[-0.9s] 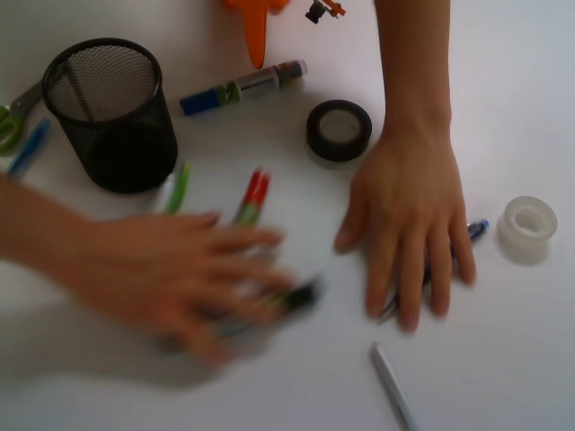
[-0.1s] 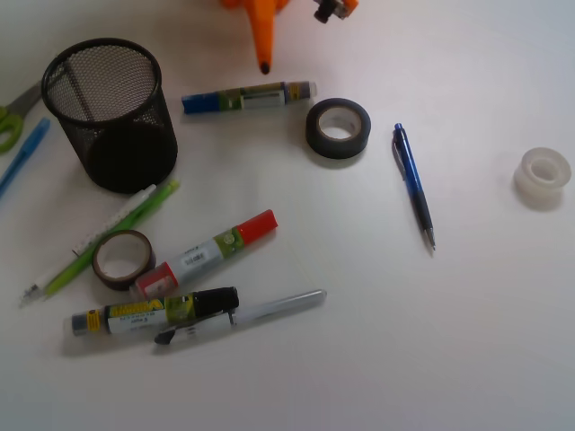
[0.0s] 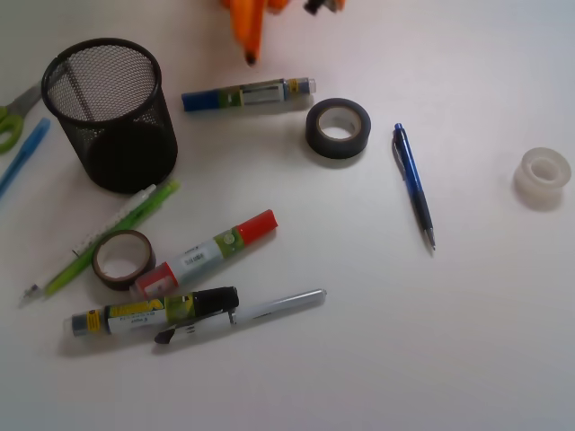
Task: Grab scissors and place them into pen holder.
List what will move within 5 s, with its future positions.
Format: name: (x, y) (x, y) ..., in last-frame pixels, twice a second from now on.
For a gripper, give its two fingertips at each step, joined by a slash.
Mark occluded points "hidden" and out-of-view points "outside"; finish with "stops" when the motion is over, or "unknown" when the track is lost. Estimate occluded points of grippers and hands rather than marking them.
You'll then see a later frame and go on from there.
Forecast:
green-handled scissors: (17, 110) (17, 110) (17, 110) (17, 110) (17, 110) (16, 110) (16, 110) (12, 97) (7, 77) (2, 57) hidden
orange robot gripper: (252, 64)/(251, 58) outside (6, 14)/(0, 0) (23, 75)/(0, 56) (19, 106)/(0, 83) (20, 118)/(2, 92) (24, 128)/(4, 99) outside outside outside outside

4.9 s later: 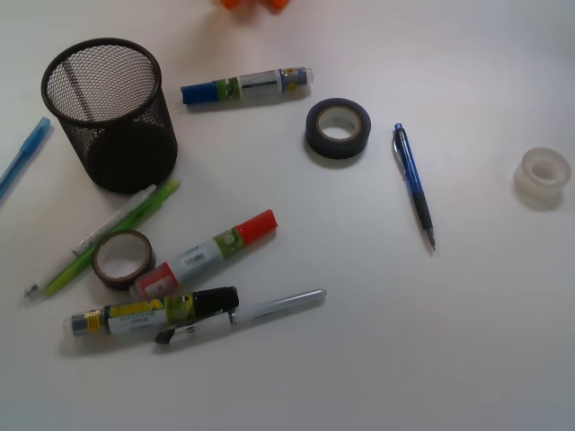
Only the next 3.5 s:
green-handled scissors: hidden hidden (81, 0) (63, 20) (57, 42) (113, 83) (131, 94) (131, 93)
orange robot gripper: outside outside outside (83, 54)/(34, 26) (87, 60)/(40, 32) (95, 61)/(31, 31) outside outside

